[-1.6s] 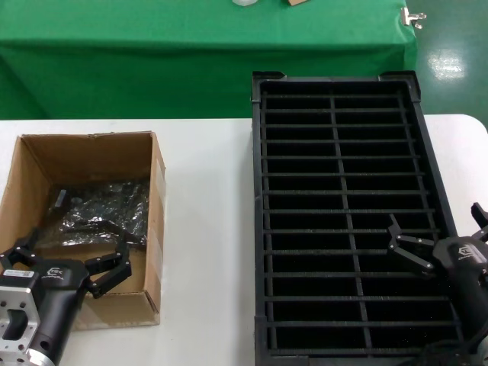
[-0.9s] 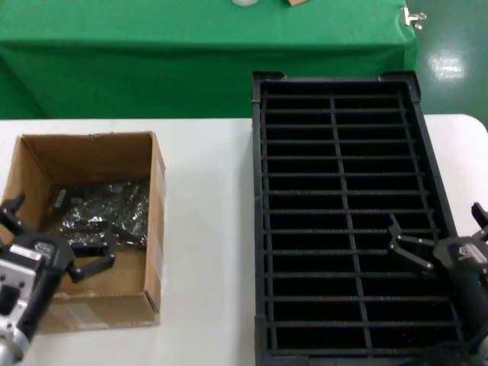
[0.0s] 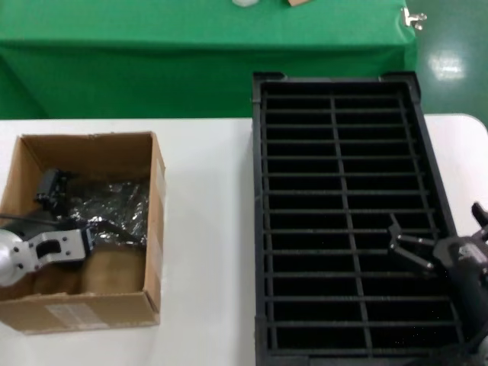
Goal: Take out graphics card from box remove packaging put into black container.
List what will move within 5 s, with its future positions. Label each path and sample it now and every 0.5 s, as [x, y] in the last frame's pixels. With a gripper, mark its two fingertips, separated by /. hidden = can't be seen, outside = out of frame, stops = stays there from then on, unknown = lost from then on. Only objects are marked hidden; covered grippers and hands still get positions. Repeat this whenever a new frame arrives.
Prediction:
silver anti-static bag: [95, 214] [96, 214] [97, 214] [99, 207] [99, 207] [97, 210] [96, 211] [84, 210] [71, 159] [119, 164] [192, 187]
graphics card: [91, 213] [92, 213] [93, 213] [95, 207] [95, 207] [93, 210] [92, 210] [79, 210] [64, 161] [110, 164] [181, 186]
left gripper: [69, 175]/[83, 239] [68, 183]/[77, 245] [68, 190]/[73, 249] [74, 187]/[86, 237] [98, 199]/[98, 215] [86, 219]/[85, 225] [85, 213]/[84, 220] [68, 203]/[68, 209] [58, 151]/[60, 156] [106, 145]/[108, 150] [174, 165]/[176, 170]

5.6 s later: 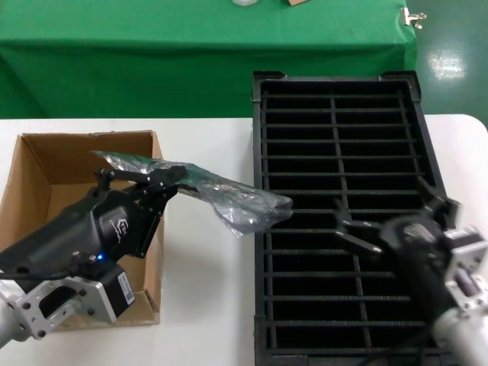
right gripper: [337, 200]/[419, 178] [321, 198]/[392, 172] [305, 196]/[364, 165] [286, 202]/[314, 186] [299, 198]/[306, 196] [283, 206]/[288, 203] [271, 211]/[276, 208] [260, 217]/[264, 212] [249, 222]/[252, 217] [235, 221]/[239, 216] [221, 220]/[237, 207]

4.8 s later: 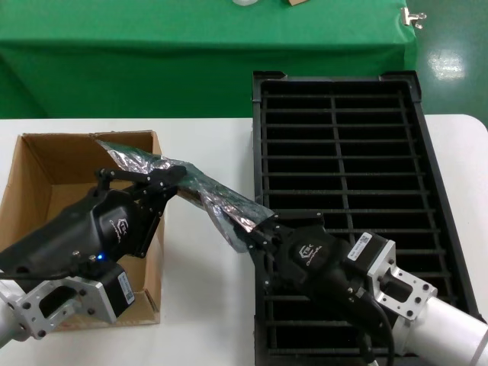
silver anti-static bag: [197, 191] [201, 196] [201, 191] [201, 190] [202, 195] [202, 196] [199, 194] [201, 189] [206, 181] [211, 174] [215, 175]
graphics card: [189, 192] [190, 192] [190, 190] [190, 190] [191, 191] [190, 193] [190, 195] [221, 189] [272, 177] [323, 165] [356, 212]
right gripper: [228, 220]/[232, 215] [211, 220]/[244, 195] [224, 205]/[229, 201] [231, 205]/[236, 200] [220, 208]/[247, 186] [212, 208]/[241, 184] [212, 204]/[223, 193] [242, 193]/[247, 185] [292, 178]/[298, 165] [343, 164]/[350, 145] [366, 210]/[369, 192]

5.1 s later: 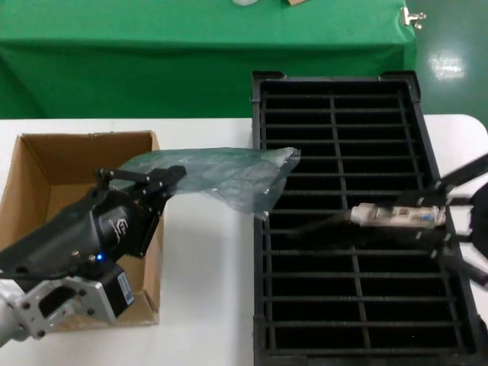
graphics card: [360, 229] [348, 287] [339, 300] [330, 302] [329, 293] [328, 290] [324, 288] [323, 296] [321, 305] [322, 308] [324, 309]
right gripper: [368, 228]/[369, 210] [344, 279]/[342, 265] [336, 289]/[333, 276] [324, 287]/[321, 274] [325, 280]/[321, 267] [325, 276]/[322, 263] [318, 273]/[317, 260] [313, 284]/[312, 271] [308, 295]/[307, 281] [303, 291]/[302, 239] [298, 282]/[298, 183]

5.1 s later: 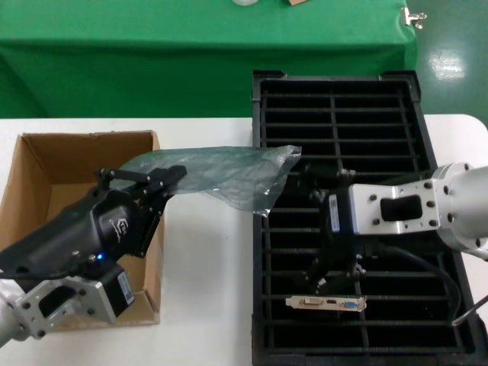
silver anti-static bag: [215, 175] [209, 188] [203, 200] [197, 213] [195, 214] [194, 215] [194, 223] [182, 243] [186, 235] [189, 227] [191, 222]
left gripper: [183, 167]/[185, 172] [171, 156]/[185, 181] [159, 144]/[185, 191] [146, 133]/[185, 200] [102, 139]/[173, 204] [71, 162]/[158, 206] [49, 197]/[136, 219] [36, 227]/[124, 232] stops
right gripper: [297, 281]/[297, 172] [274, 273]/[280, 166] [251, 265]/[263, 160] [229, 258]/[246, 154] [218, 217]/[264, 125] [262, 184]/[327, 117] [333, 185]/[412, 149] [396, 217]/[480, 205] stops

